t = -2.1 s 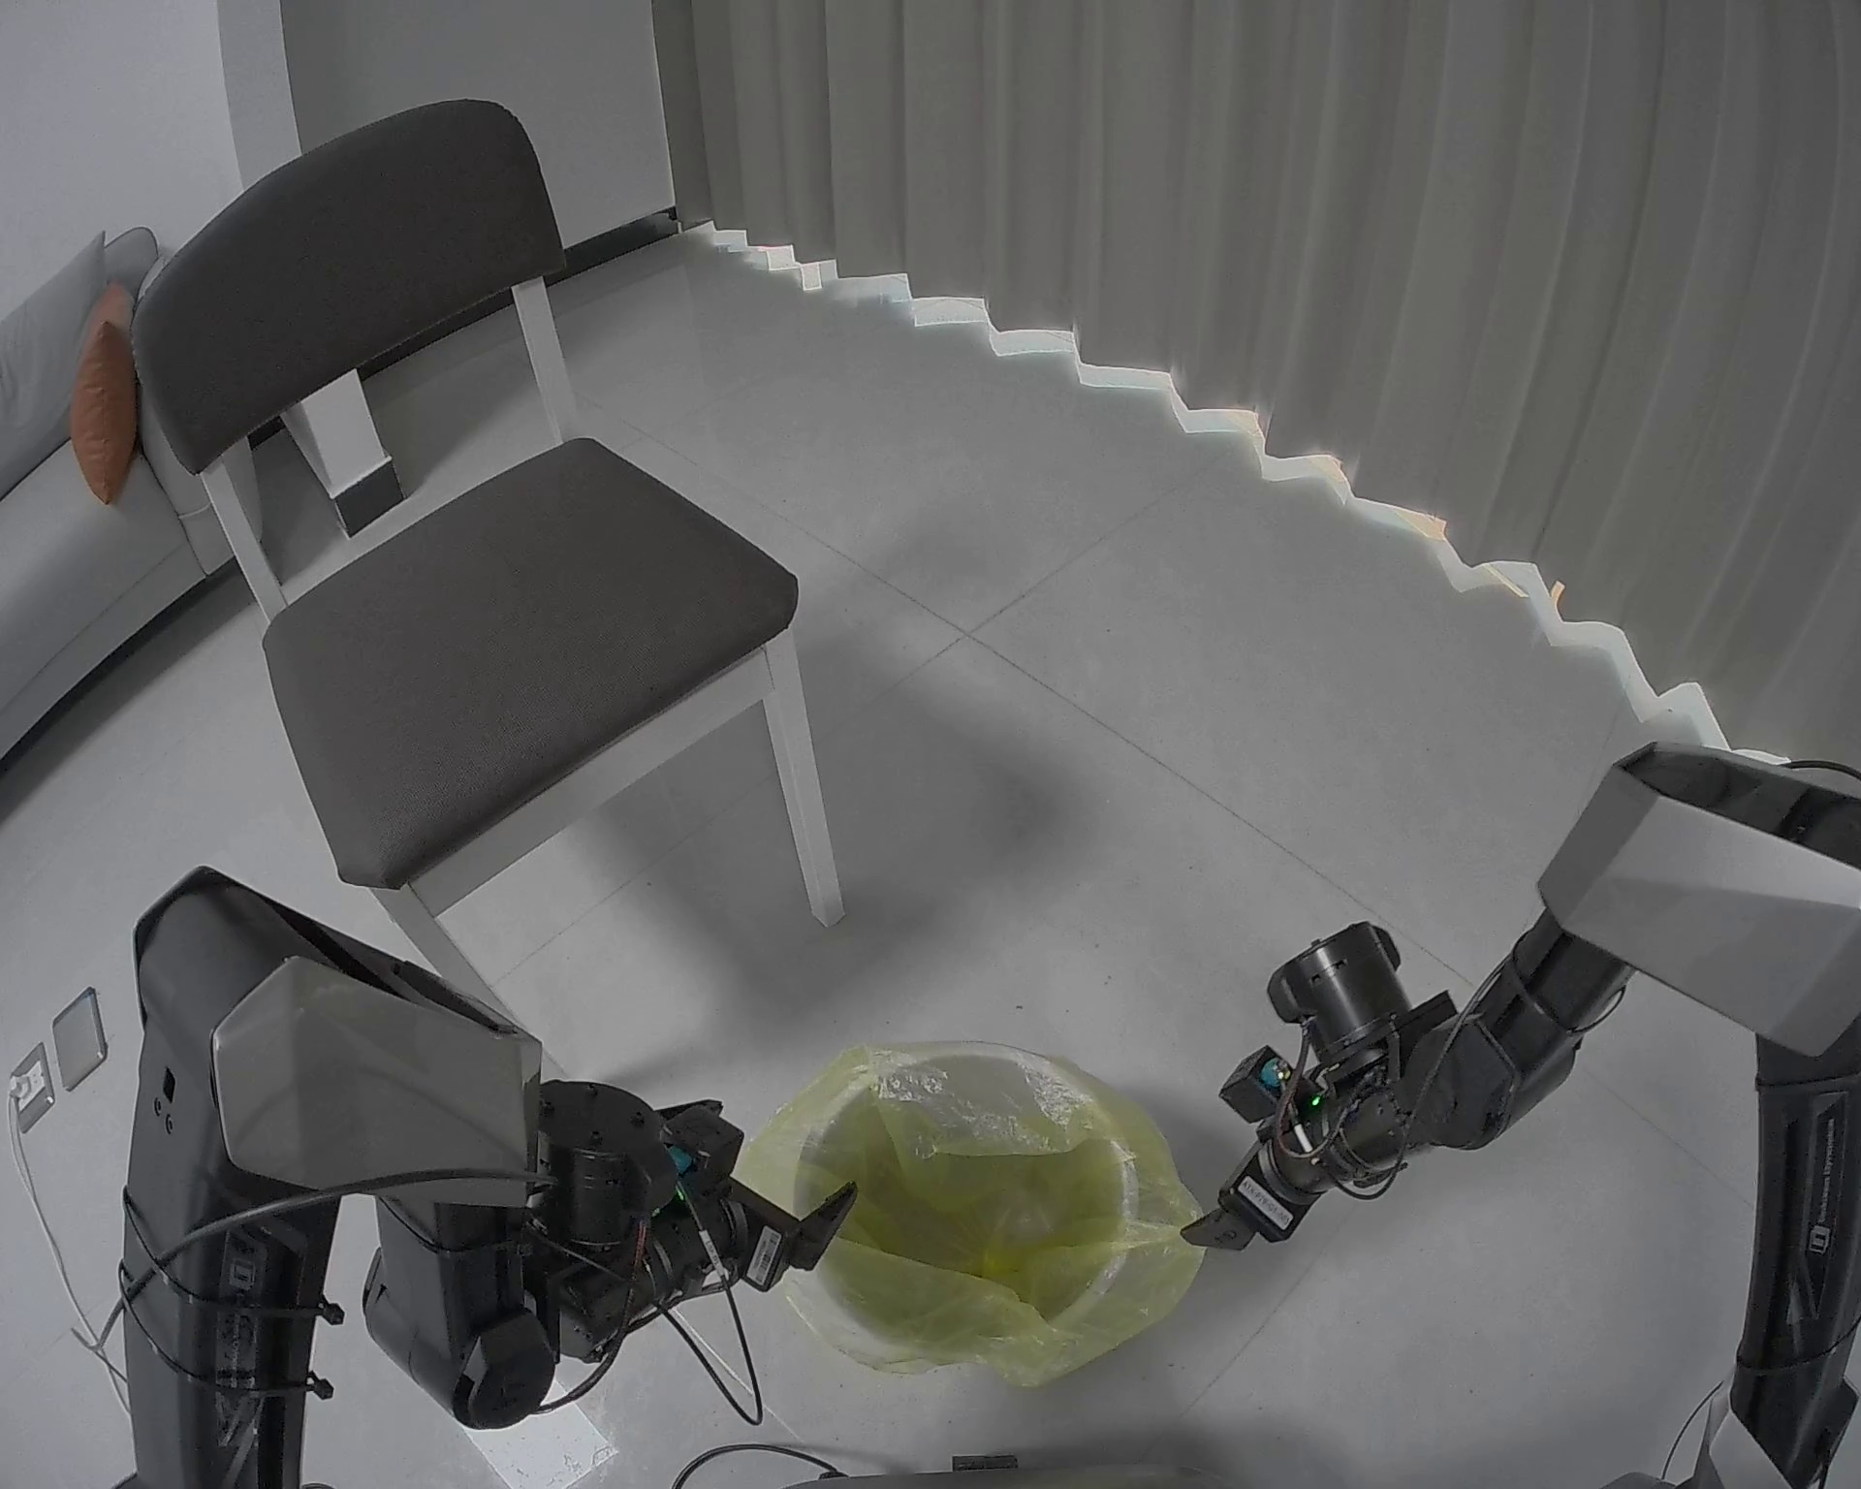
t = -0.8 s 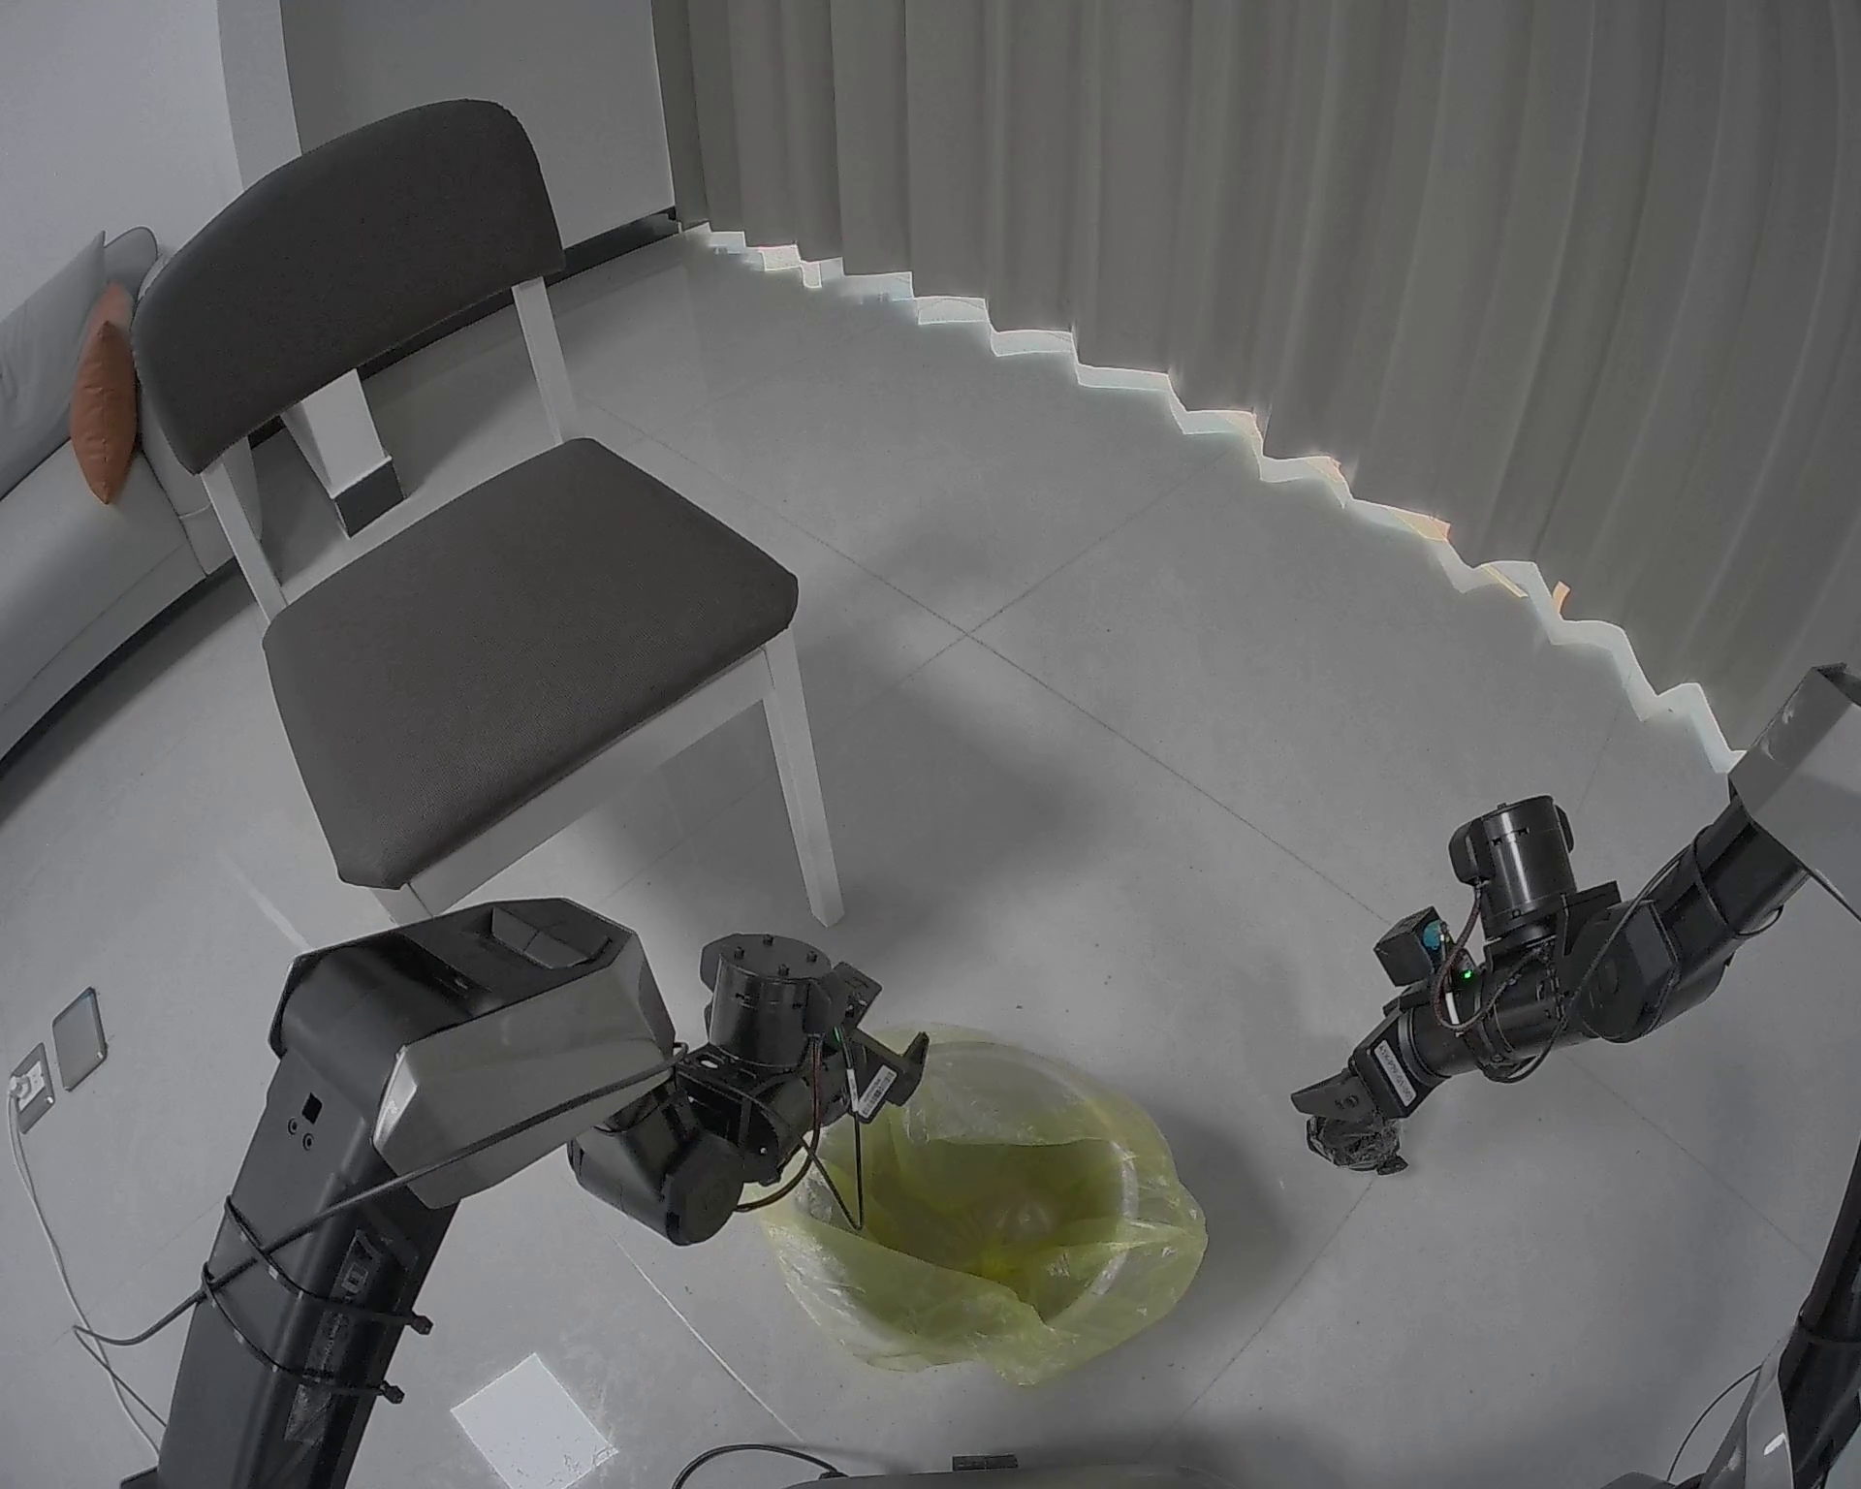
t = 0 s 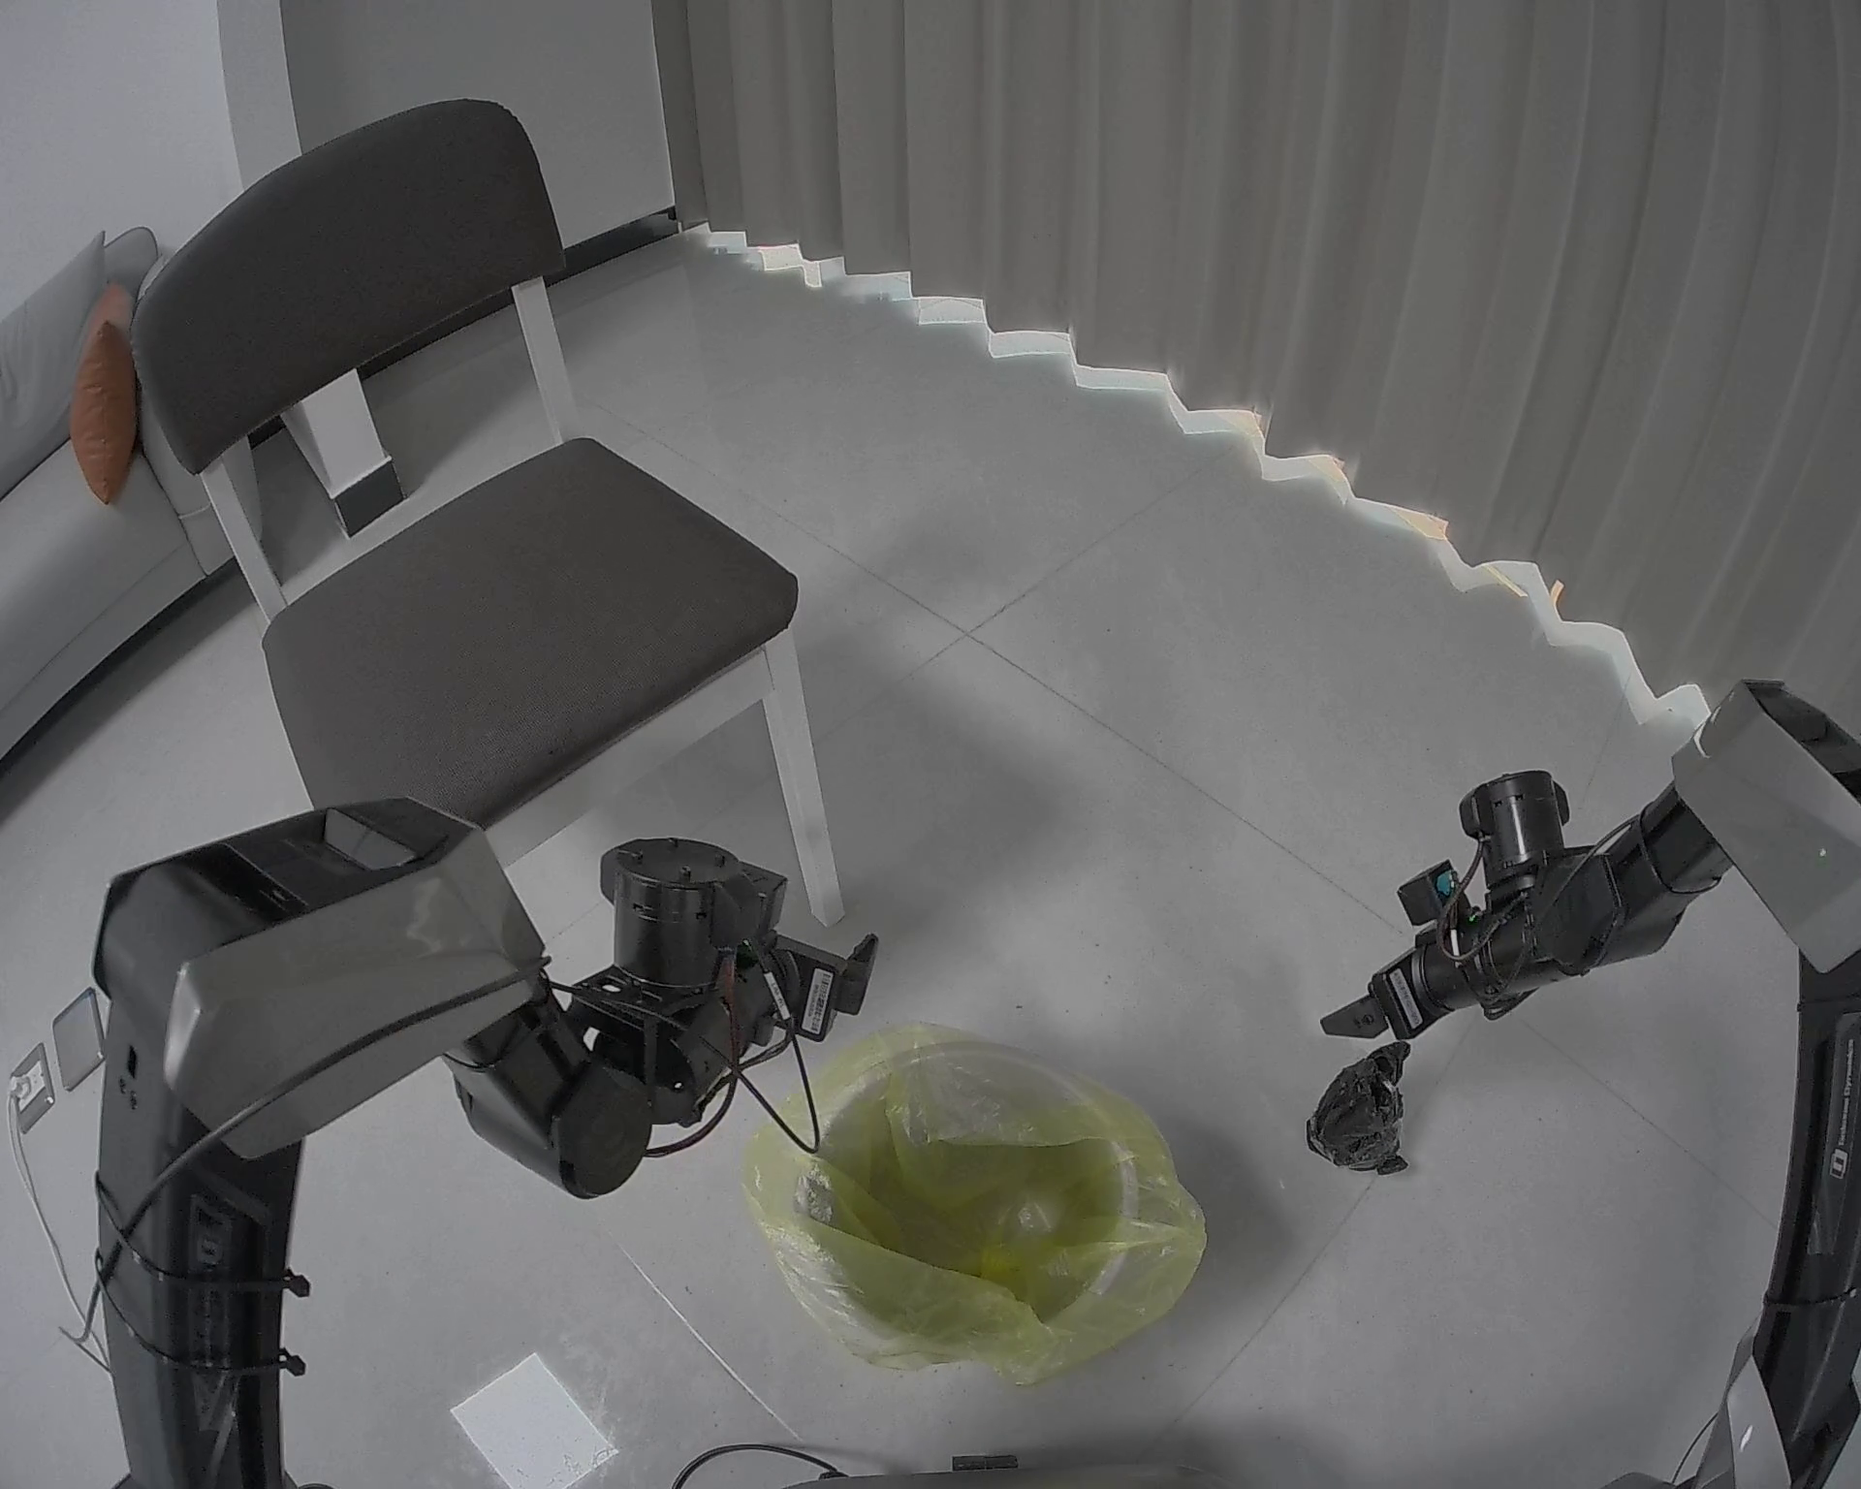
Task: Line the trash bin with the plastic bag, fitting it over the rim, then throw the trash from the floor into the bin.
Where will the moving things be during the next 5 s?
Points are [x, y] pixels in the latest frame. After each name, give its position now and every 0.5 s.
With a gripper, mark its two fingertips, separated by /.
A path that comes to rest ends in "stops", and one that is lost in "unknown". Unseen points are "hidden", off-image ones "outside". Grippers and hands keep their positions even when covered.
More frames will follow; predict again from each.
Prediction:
crumpled black trash: [1358, 1114] [1358, 1114] [1358, 1114] [1358, 1114] [1352, 1015] [1125, 974] [1014, 1131] [982, 1207] [989, 1225] [999, 1226] [1008, 1227]
robot's left gripper: [737, 898]/[868, 949] [686, 905]/[824, 954] [683, 928]/[820, 978] [685, 937]/[822, 987] [680, 932]/[818, 982] [628, 904]/[776, 950] [593, 932]/[744, 971] [586, 943]/[739, 978] [585, 946]/[738, 981] [590, 957]/[742, 994] [599, 969]/[751, 1007]
robot's right gripper: [1328, 1025]/[1412, 969] [1330, 964]/[1413, 923] [1340, 1066]/[1419, 1030] [1347, 1098]/[1399, 1072] [1376, 979]/[1381, 977] [1182, 941]/[1187, 935] [1022, 1109]/[1027, 1101] [987, 1199]/[992, 1191] [1002, 1134]/[1007, 1128] [1006, 1291]/[1010, 1284] [1016, 1207]/[1020, 1201]

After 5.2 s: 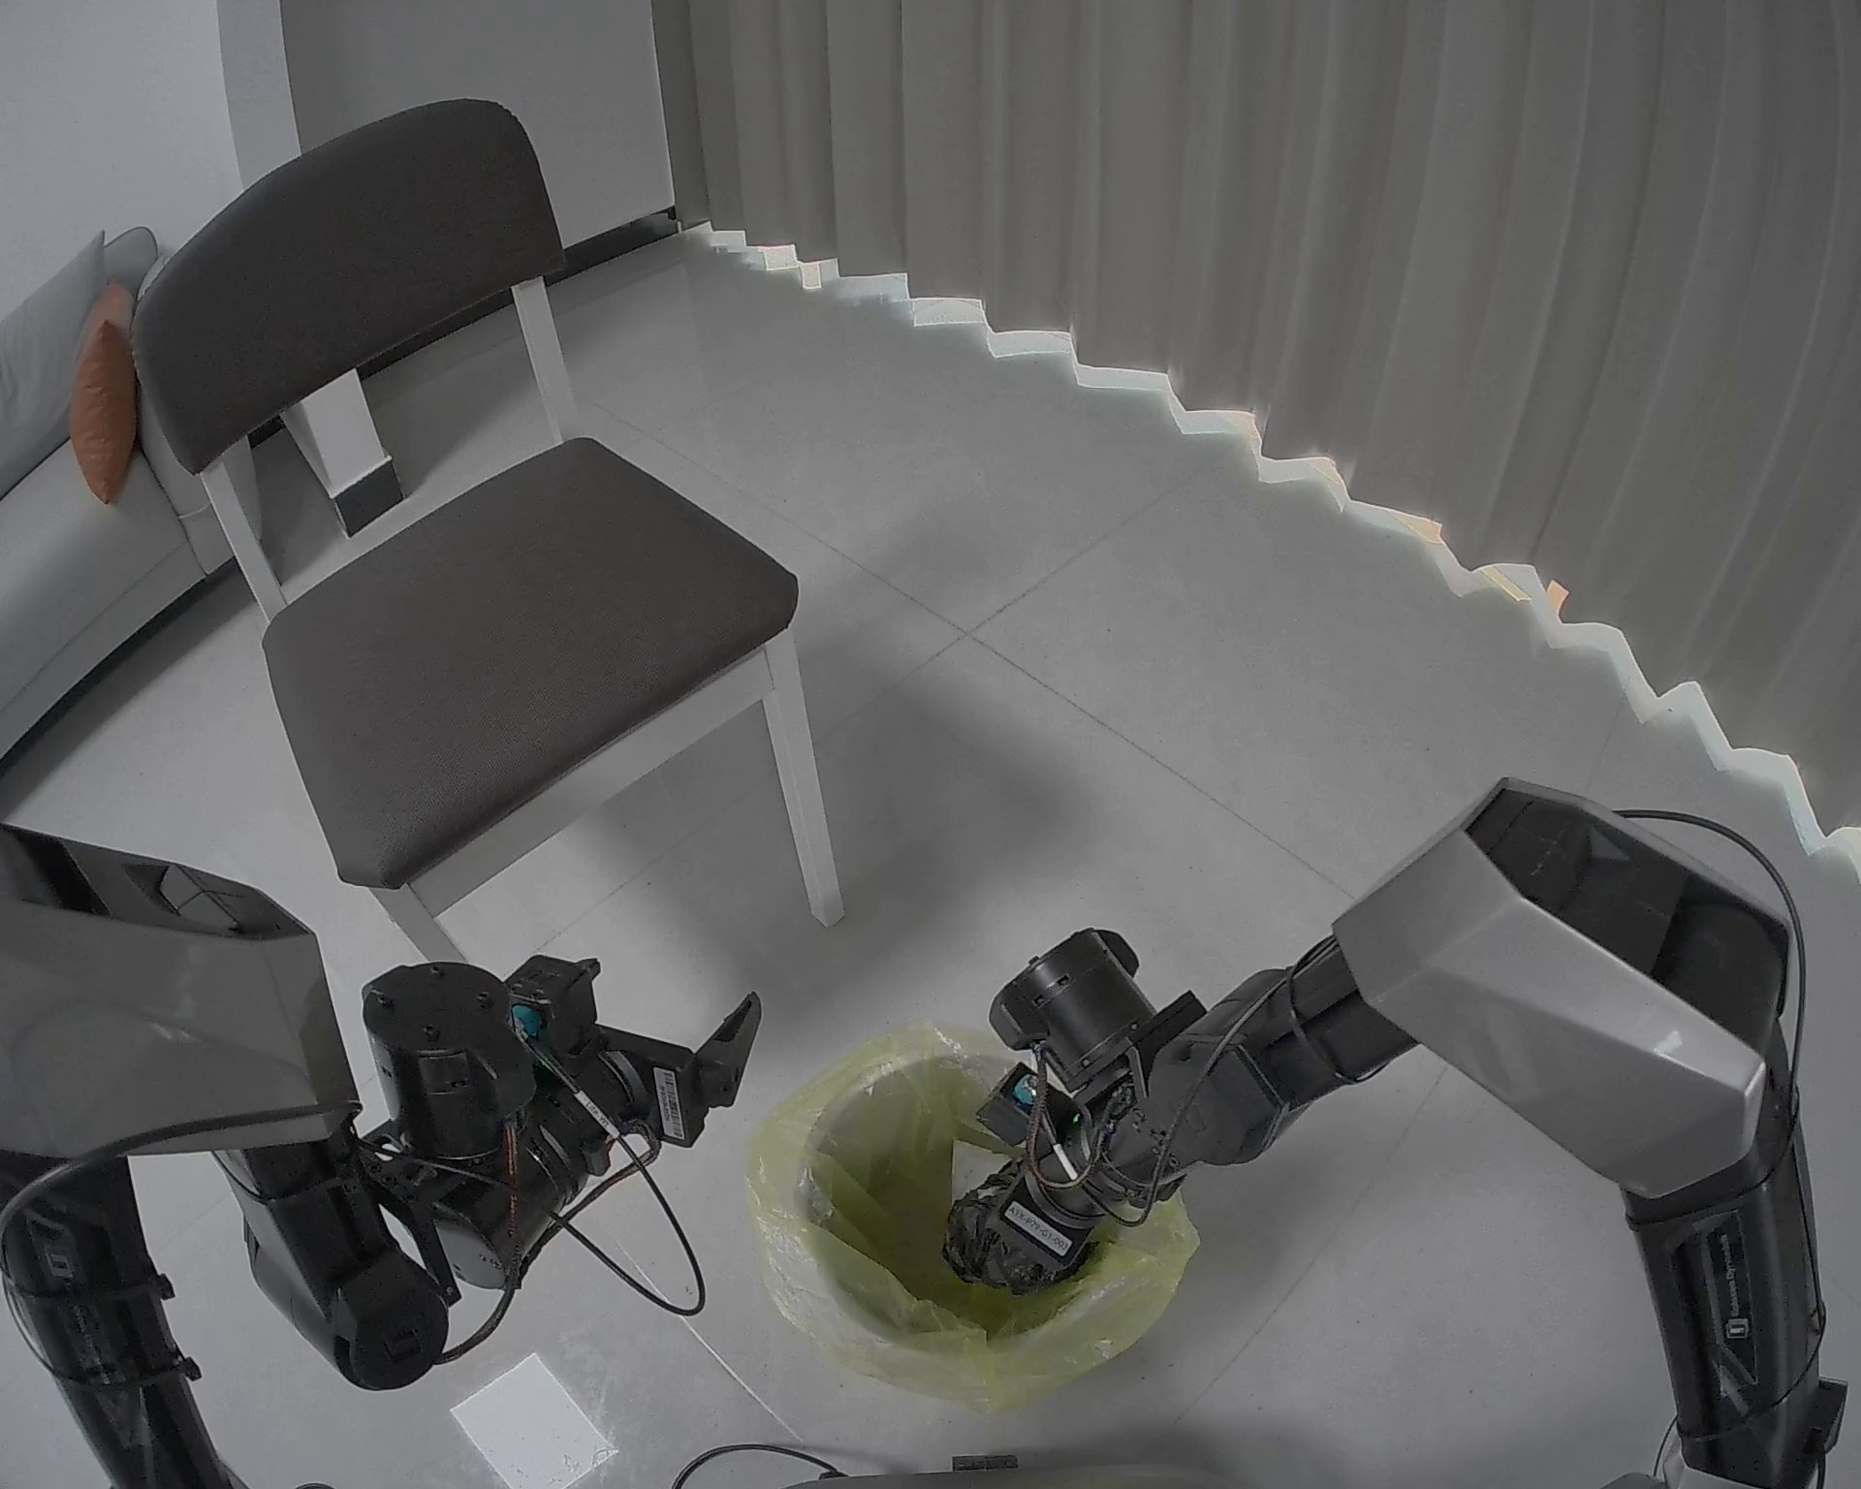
robot's left gripper: [602, 973]/[754, 1013] [610, 996]/[760, 1034] [635, 1061]/[777, 1096] [638, 1078]/[779, 1115] [639, 1080]/[781, 1118] [648, 1094]/[776, 1149] [667, 1118]/[780, 1172] [704, 1071]/[816, 1123] [671, 1066]/[794, 1110] [553, 956]/[693, 999] [331, 902]/[474, 939]
robot's right gripper: [1015, 1210]/[1019, 1204] [969, 1249]/[1049, 1147] [987, 1225]/[1072, 1123] [958, 1190]/[1011, 1061] [932, 1297]/[1021, 1188] [1004, 1060]/[1125, 975] [1097, 983]/[1217, 910] [1166, 982]/[1282, 917] [1244, 980]/[1357, 921] [1403, 941]/[1519, 874] [1710, 1004]/[1806, 927]

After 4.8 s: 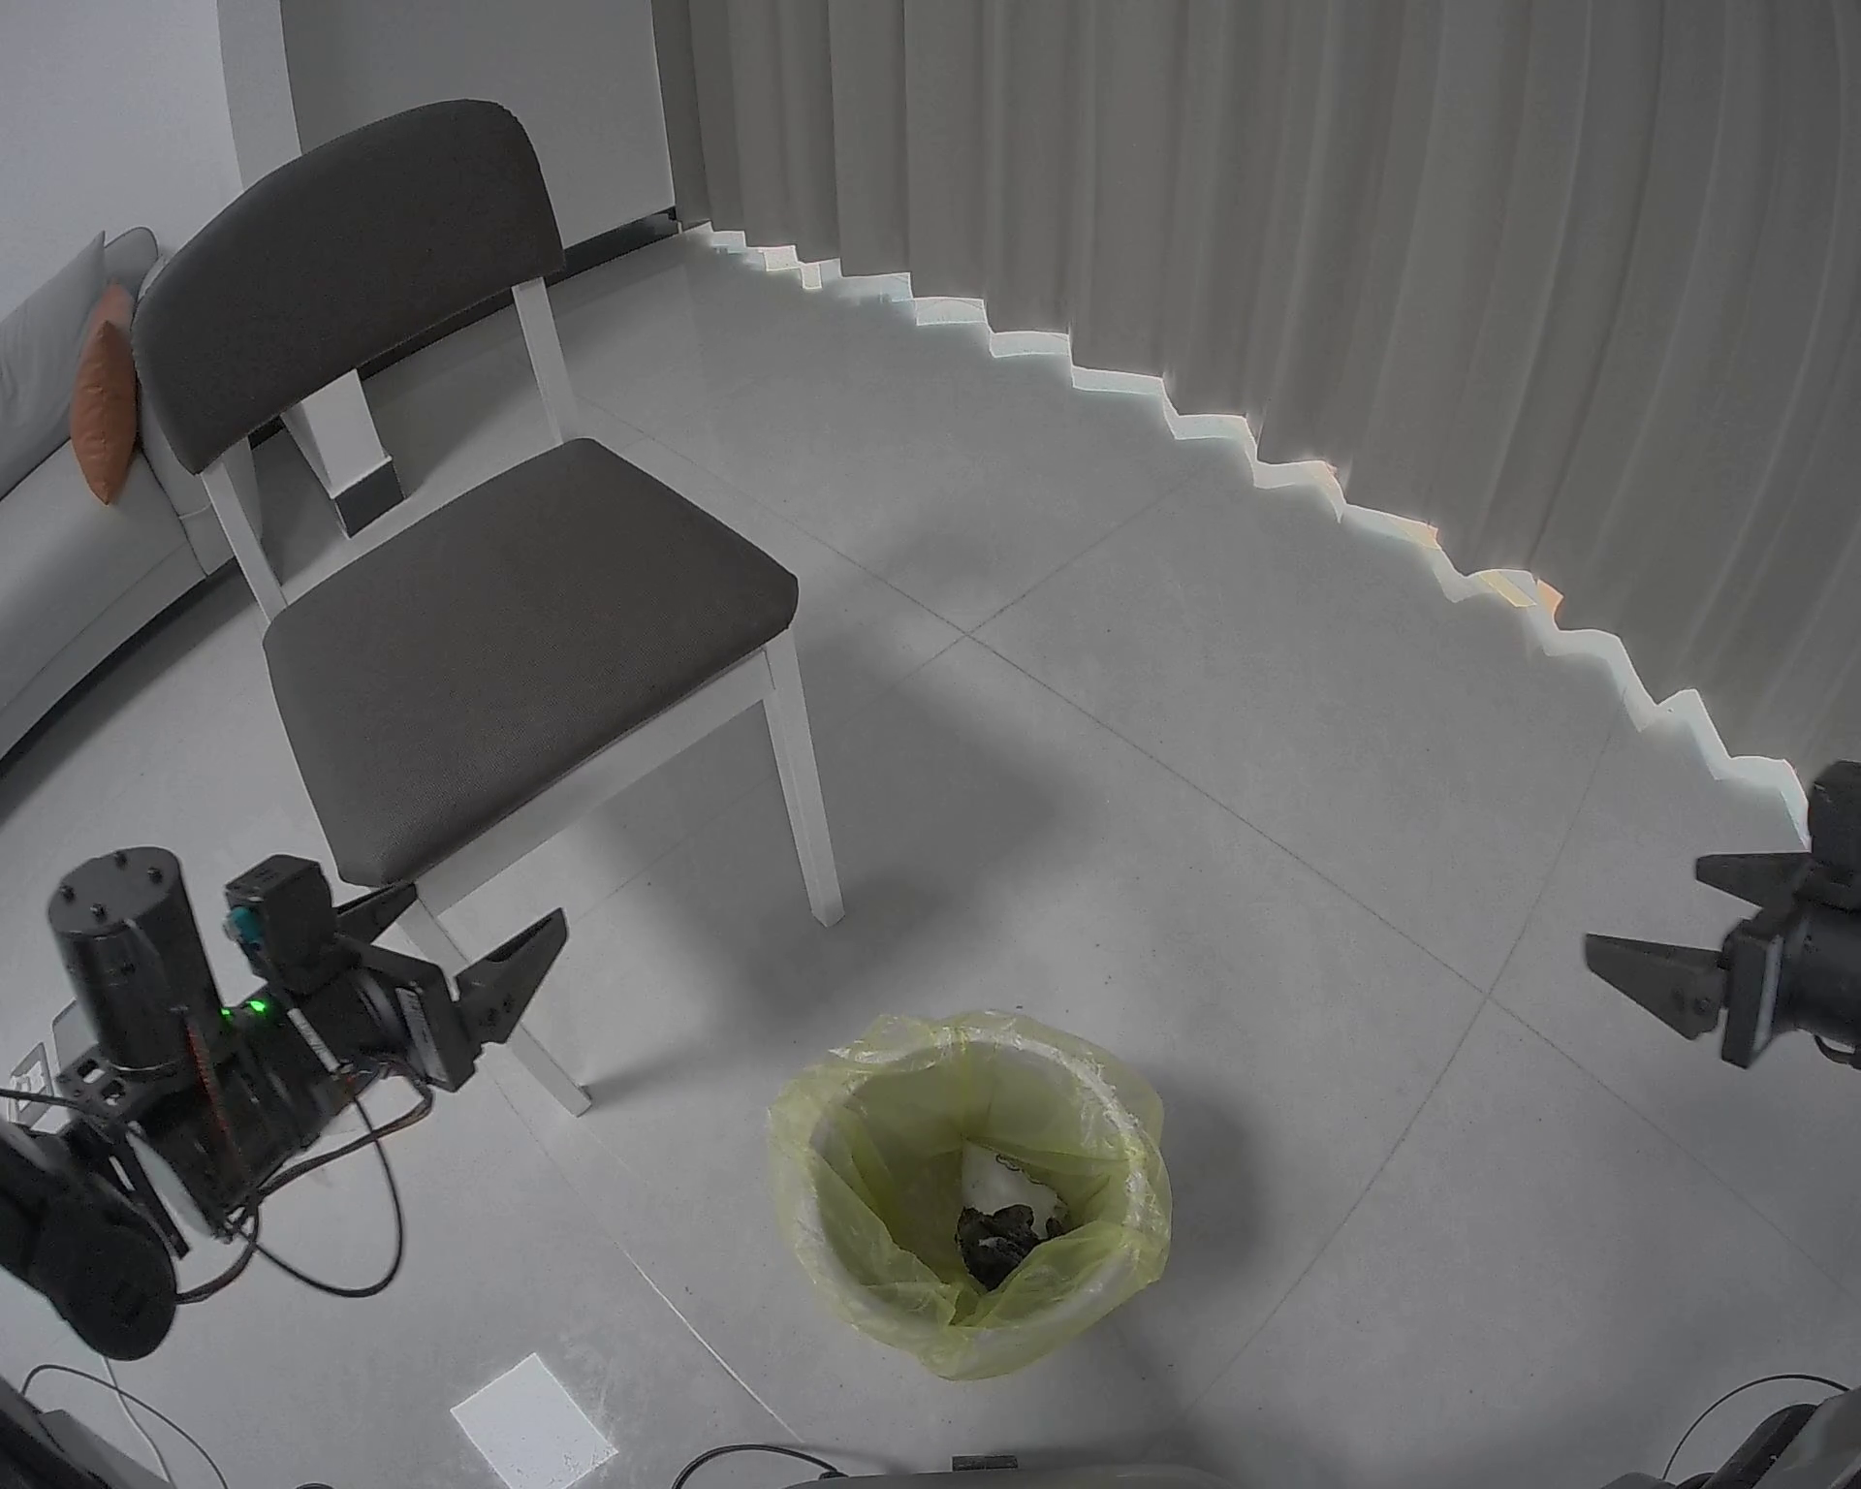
robot's left gripper: [416, 900]/[560, 937] [177, 951]/[303, 1003] [107, 1235]/[228, 1331] [68, 1229]/[193, 1286] [53, 1231]/[167, 1266] [93, 1243]/[224, 1312] [104, 1249]/[240, 1326] [109, 1248]/[250, 1334] [110, 1250]/[249, 1333] [105, 1248]/[241, 1326] [104, 1249]/[237, 1322]
robot's right gripper: [1601, 943]/[1707, 873] [1812, 1163]/outside [1769, 1300]/[1858, 1207] [1773, 1235]/[1853, 1170] [1761, 1245]/outside [1751, 1255]/[1859, 1161] [1770, 1233]/outside stops

